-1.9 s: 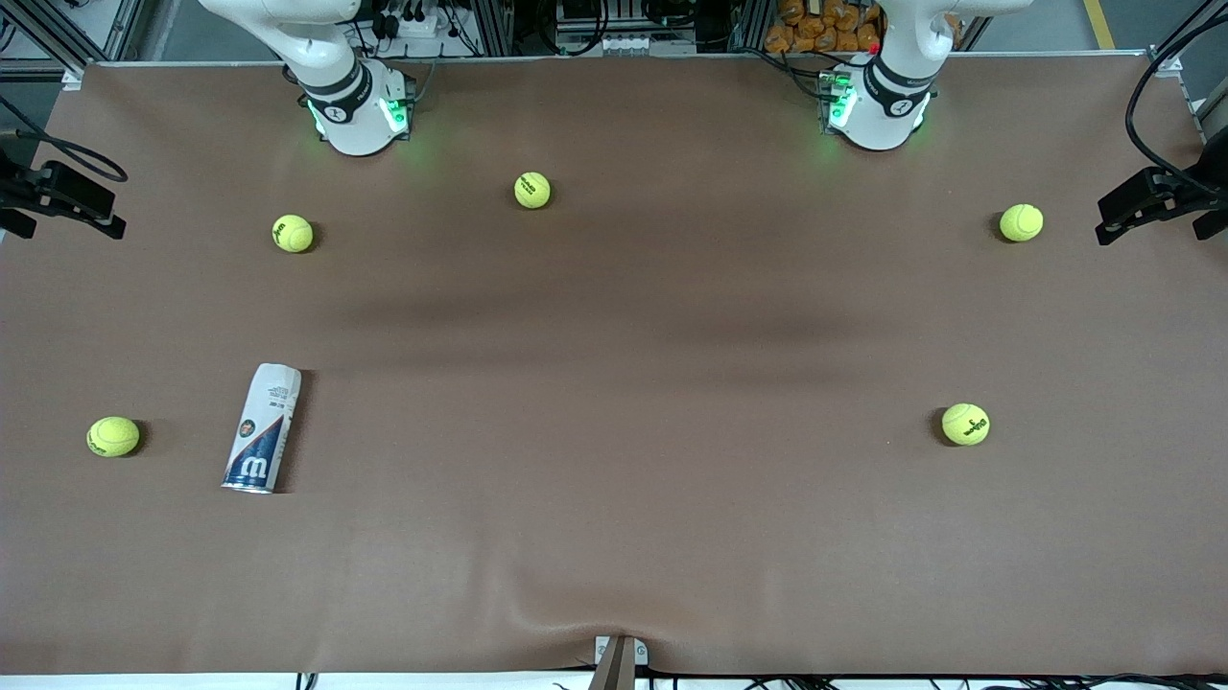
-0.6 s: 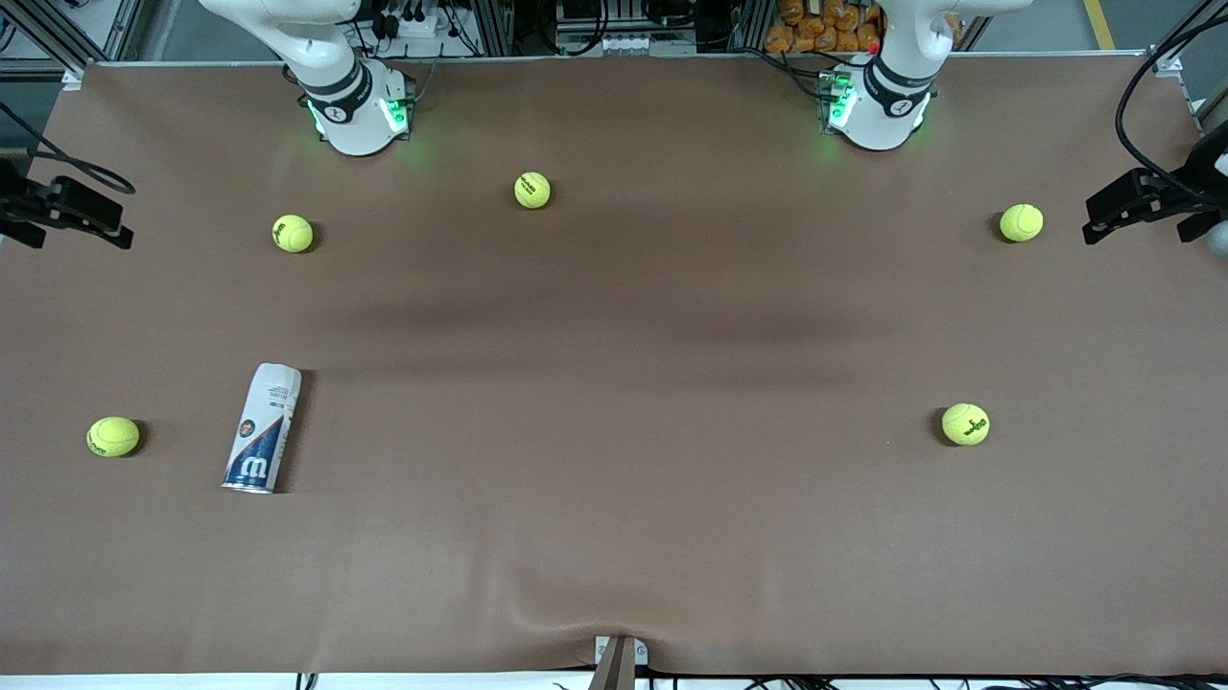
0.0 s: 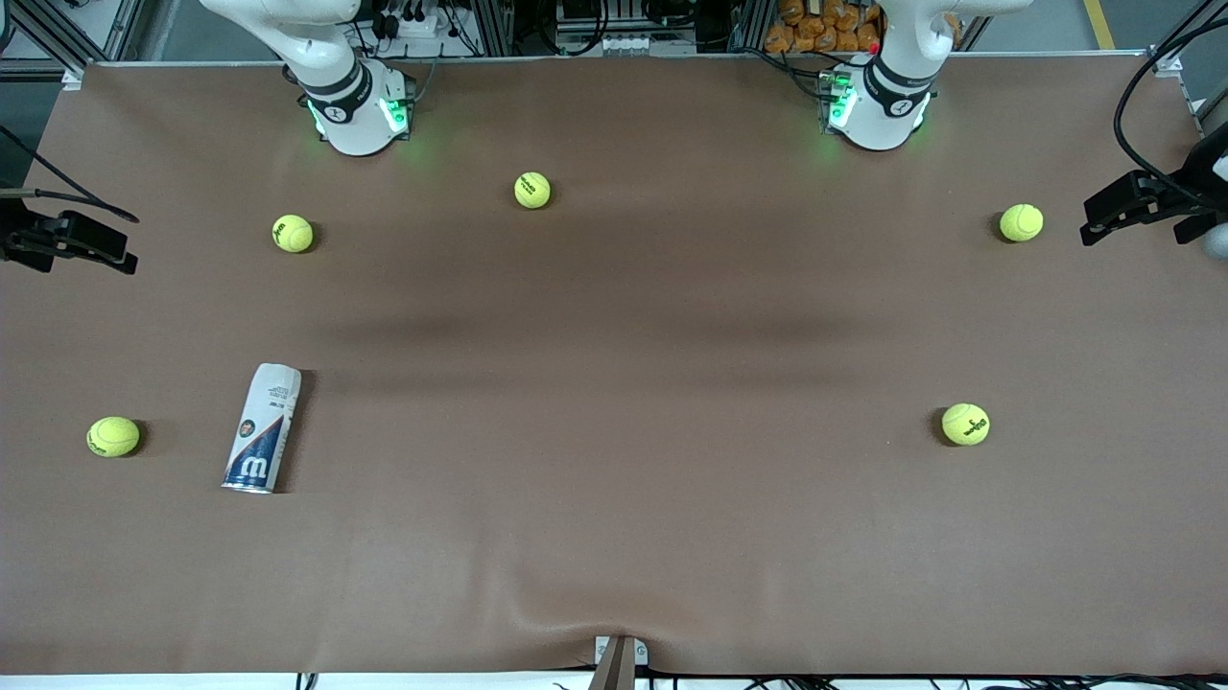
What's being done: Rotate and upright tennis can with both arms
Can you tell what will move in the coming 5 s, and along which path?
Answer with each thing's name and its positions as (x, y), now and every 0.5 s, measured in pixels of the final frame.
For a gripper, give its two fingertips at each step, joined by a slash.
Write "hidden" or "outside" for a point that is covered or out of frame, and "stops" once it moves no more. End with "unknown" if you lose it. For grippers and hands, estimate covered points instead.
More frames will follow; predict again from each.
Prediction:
white and blue tennis ball can: (263, 427) (263, 427) (263, 427) (263, 427) (266, 428) (269, 429) (273, 429) (351, 447) (425, 451) (496, 429) (555, 391)
robot's right gripper: (53, 264)/(131, 265) (81, 286)/(153, 289) (140, 362)/(198, 367) (185, 420)/(236, 426) (230, 425)/(277, 430) (253, 418)/(299, 422) (268, 415)/(300, 418) (333, 440)/(367, 434) (415, 440)/(445, 423) (473, 434)/(491, 404) (546, 409)/(550, 375)

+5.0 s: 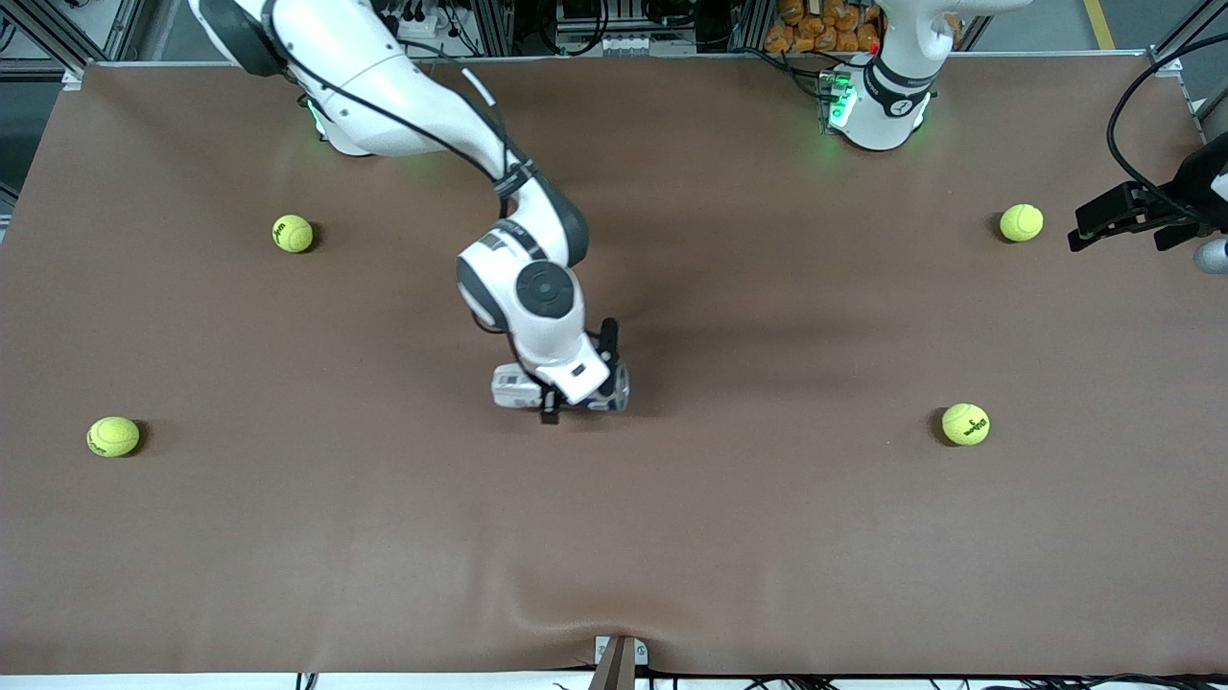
white and blue tennis ball can: (560, 387) (608, 357) stops
robot's left gripper: (1074, 245)/(1154, 243) (1068, 245)/(1146, 244) (1029, 252)/(1097, 257) (948, 269)/(990, 282) (886, 294)/(906, 311) (833, 313)/(846, 328) (767, 340)/(779, 352) (706, 344)/(718, 352) (681, 344)/(692, 349) (663, 347)/(675, 352) (656, 350)/(661, 353)
robot's right gripper: (552, 405)/(555, 371) (603, 376)/(600, 336) (603, 364)/(602, 316) (510, 378)/(541, 329) (418, 404)/(463, 358) (249, 388)/(311, 354) (139, 301)/(209, 286) (84, 253)/(156, 249) (76, 246)/(149, 242) (53, 240)/(126, 239) (44, 233)/(120, 238)

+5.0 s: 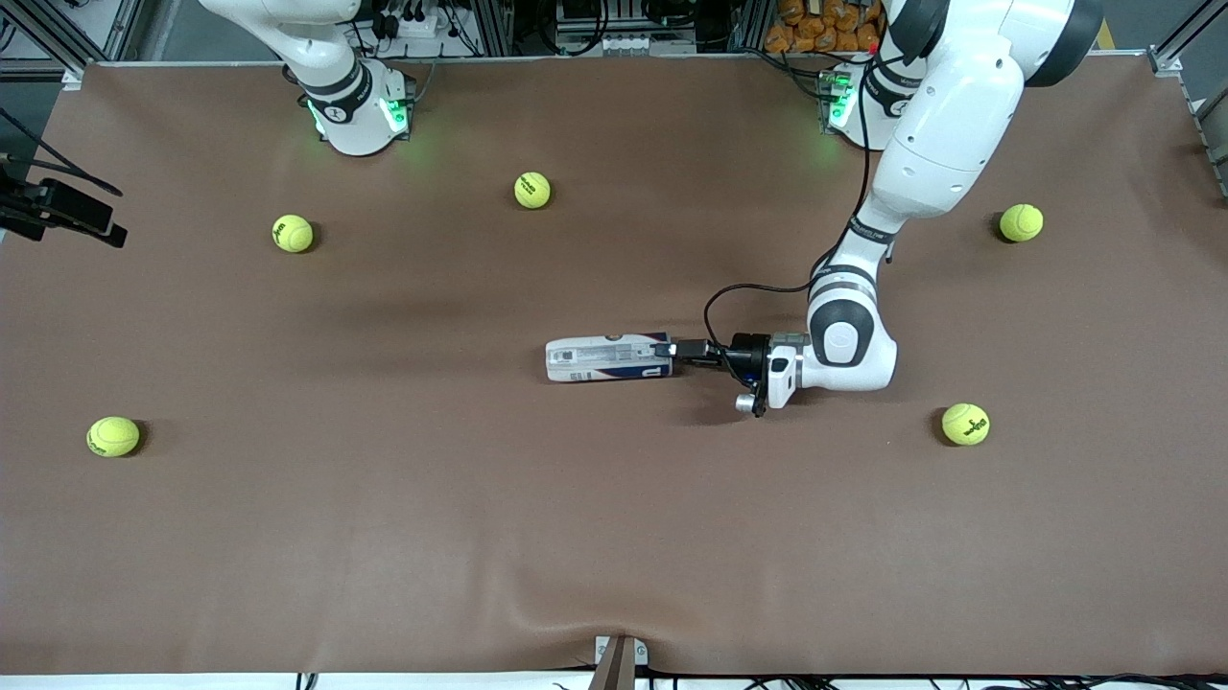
white and blue tennis ball can: (608, 357) (605, 362) (588, 362) (593, 332) (595, 314) (605, 300) (619, 298) (616, 301) (611, 295) stops
robot's left gripper: (656, 351)/(660, 353) (653, 356)/(653, 356) (633, 359)/(634, 359) (615, 320)/(617, 320) (601, 298)/(604, 297) (602, 277)/(605, 276) (600, 283)/(603, 282) (603, 289)/(606, 288) (591, 284)/(594, 283) (581, 290)/(602, 283) (567, 289)/(606, 277)

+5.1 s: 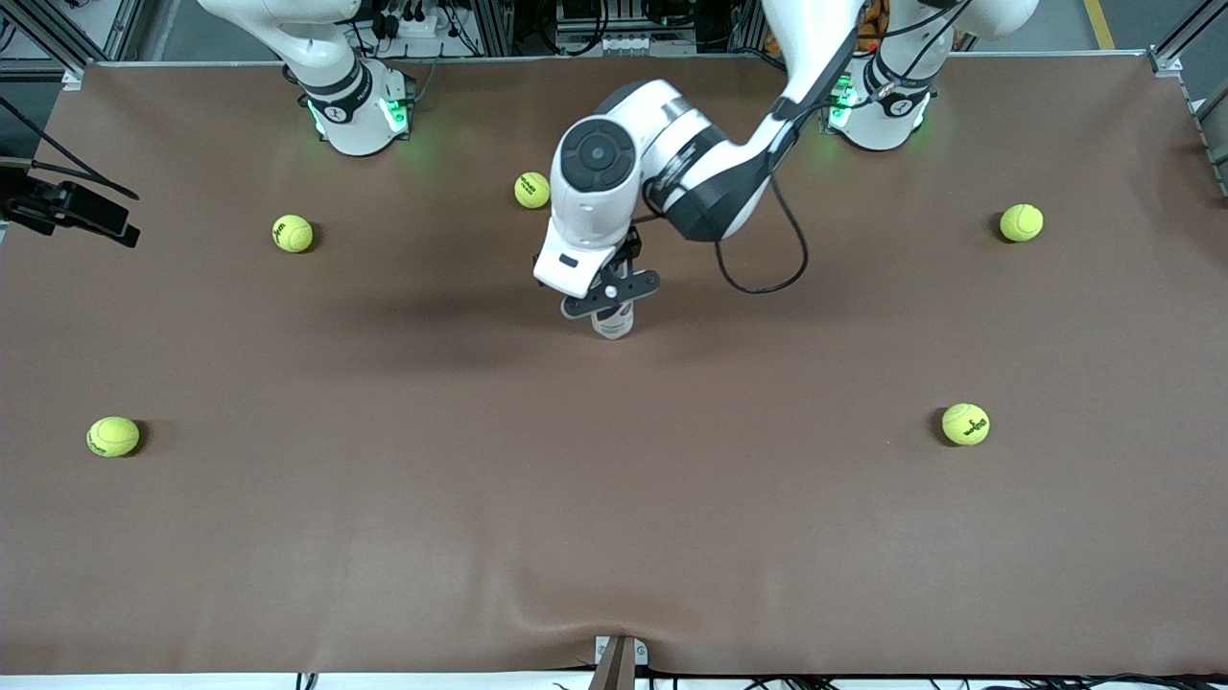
robot's left gripper: (561, 282)/(609, 266) (607, 308)/(664, 284) (681, 336)/(744, 313) (840, 378)/(906, 363) (1007, 390)/(1084, 389) (1079, 282)/(1165, 276) (1065, 257)/(1144, 252) (1068, 251)/(1146, 245) (1081, 236)/(1162, 231) stops
robot's right gripper: (56, 227)/(132, 238) (64, 228)/(141, 238) (60, 228)/(137, 238) (55, 228)/(133, 239) (43, 243)/(121, 254) (43, 248)/(121, 257) (38, 249)/(117, 258) (41, 251)/(120, 259) stops

